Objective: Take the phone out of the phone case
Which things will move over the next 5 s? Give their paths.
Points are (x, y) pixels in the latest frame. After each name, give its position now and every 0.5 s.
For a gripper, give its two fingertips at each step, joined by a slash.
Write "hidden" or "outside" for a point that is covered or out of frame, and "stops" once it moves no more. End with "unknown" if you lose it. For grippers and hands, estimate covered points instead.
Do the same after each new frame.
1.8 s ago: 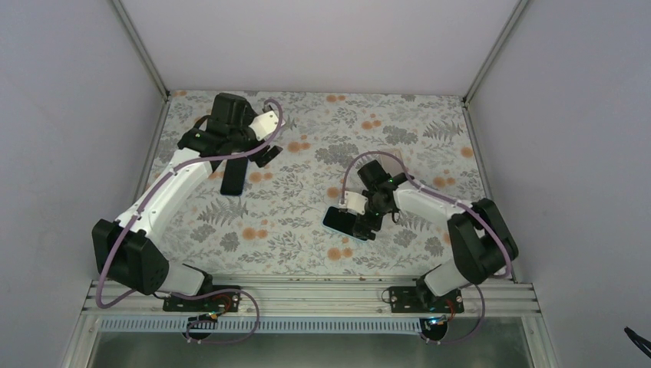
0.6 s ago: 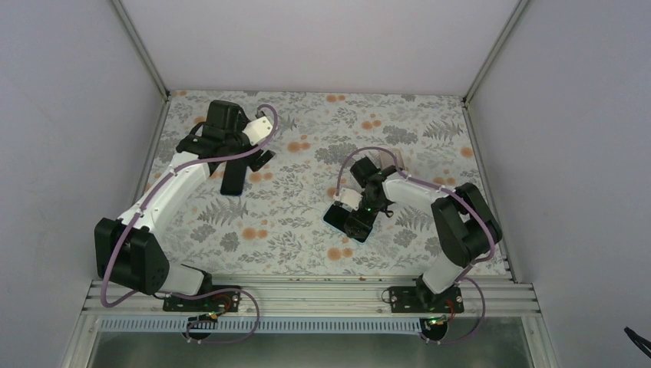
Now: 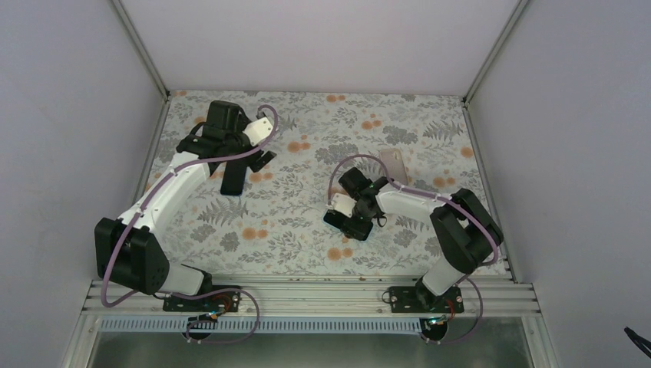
black phone: (348, 225) (343, 206) (332, 186) (321, 175) (318, 175) (322, 173) (323, 178) (322, 181) (322, 180) (328, 197) (325, 200)
light blue phone case: (348, 225) (343, 206) (332, 186) (321, 175) (318, 175) (322, 173) (323, 178) (322, 181) (322, 180) (328, 197) (325, 200)
robot's left gripper: (256, 128)/(274, 155) (289, 149)/(297, 169) (305, 161)/(307, 168) (307, 160)/(309, 163) (307, 162)/(308, 162) (316, 165)/(316, 167) (317, 177)/(317, 180) (317, 176)/(316, 179) (318, 177)/(318, 180) (321, 187)/(321, 190) (320, 193)/(320, 196)
robot's right gripper: (350, 236)/(359, 216) (349, 226)/(359, 204) (331, 192)/(343, 170) (321, 186)/(333, 163) (319, 182)/(331, 159) (342, 194)/(351, 163) (346, 199)/(353, 174) (348, 198)/(353, 176) (348, 197)/(354, 176) (351, 186)/(358, 166) (354, 190)/(361, 167)

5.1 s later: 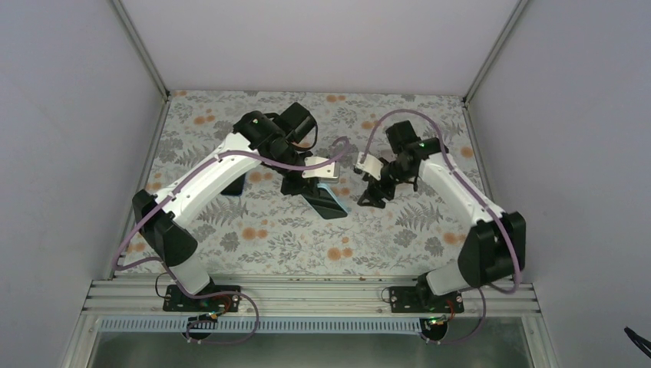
black phone: (323, 199) (326, 196) (327, 191) (325, 181) (319, 181) (317, 178) (318, 165) (331, 127) (339, 79) (333, 59) (330, 57)
light blue phone case: (323, 199) (326, 196) (327, 191) (326, 180) (319, 180) (317, 178) (319, 165) (332, 127) (340, 79) (334, 59) (331, 57)
robot's left gripper: (318, 193)/(318, 196) (320, 190)/(319, 193) (319, 186)/(319, 189) (319, 178)/(319, 181) (316, 173)/(316, 175) (312, 167)/(312, 170) (318, 125)/(318, 150) (281, 67)/(295, 114) (298, 79)/(314, 118) (315, 70)/(334, 105) (315, 71)/(334, 103)
robot's right gripper: (359, 204)/(365, 180) (351, 213)/(356, 189) (351, 204)/(358, 180) (349, 188)/(360, 165) (328, 190)/(330, 165) (326, 188)/(322, 168) (325, 176)/(325, 174) (340, 148)/(341, 146) (346, 72)/(348, 72) (335, 75)/(337, 75) (333, 76)/(335, 76)

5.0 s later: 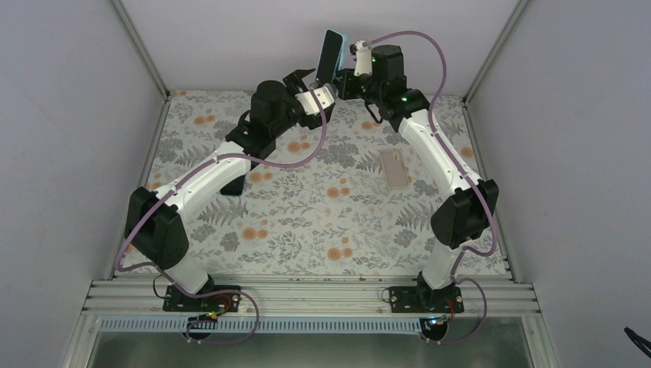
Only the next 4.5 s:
black phone: (330, 57) (326, 56) (325, 53) (327, 44) (324, 41) (314, 49) (281, 86) (291, 149) (298, 184) (295, 191)
light blue phone case: (331, 57) (328, 56) (328, 54) (331, 46) (330, 45) (329, 56) (360, 118) (352, 153) (350, 172) (353, 176)
robot's left gripper: (315, 71)/(334, 103) (310, 62)/(331, 91) (304, 67)/(323, 86) (299, 55)/(315, 67) (307, 55)/(310, 58) (301, 64)/(303, 65) (264, 102)/(265, 103) (281, 177)/(281, 178) (289, 181)/(286, 199) (314, 185)/(307, 218)
robot's right gripper: (333, 76)/(335, 76) (327, 77)/(329, 77) (326, 74)/(328, 74) (322, 66)/(324, 66) (318, 66)/(319, 66) (317, 69)/(319, 69) (366, 134)/(367, 134) (355, 159)/(356, 159) (356, 183)/(363, 182) (378, 179)/(404, 164)

